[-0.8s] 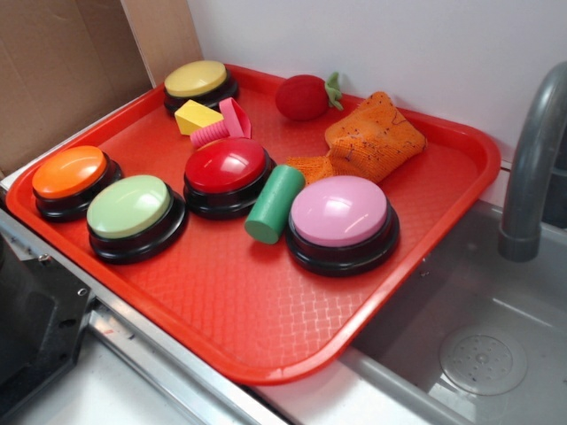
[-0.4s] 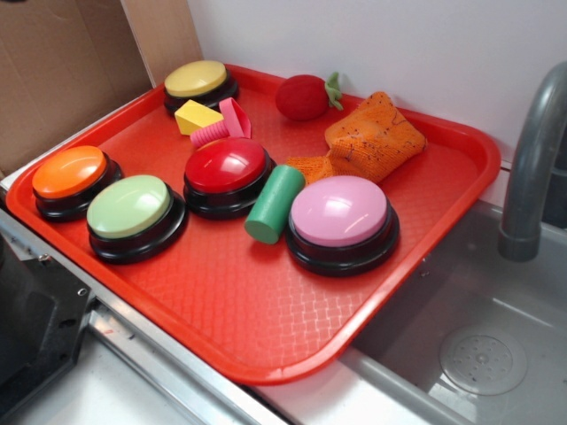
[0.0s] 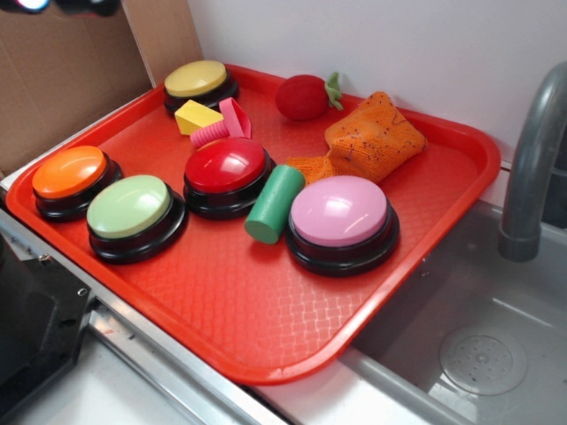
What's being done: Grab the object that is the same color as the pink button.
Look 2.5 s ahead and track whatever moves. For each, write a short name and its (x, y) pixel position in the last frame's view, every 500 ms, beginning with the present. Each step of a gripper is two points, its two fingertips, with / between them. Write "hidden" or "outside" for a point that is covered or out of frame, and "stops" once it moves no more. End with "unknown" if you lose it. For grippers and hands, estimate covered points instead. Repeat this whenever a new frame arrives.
robot's right gripper: (48, 11)/(106, 12) (152, 58)/(222, 40) (207, 113)/(271, 94) (215, 128)/(274, 111) (216, 137)/(266, 123) (227, 136)/(253, 129)

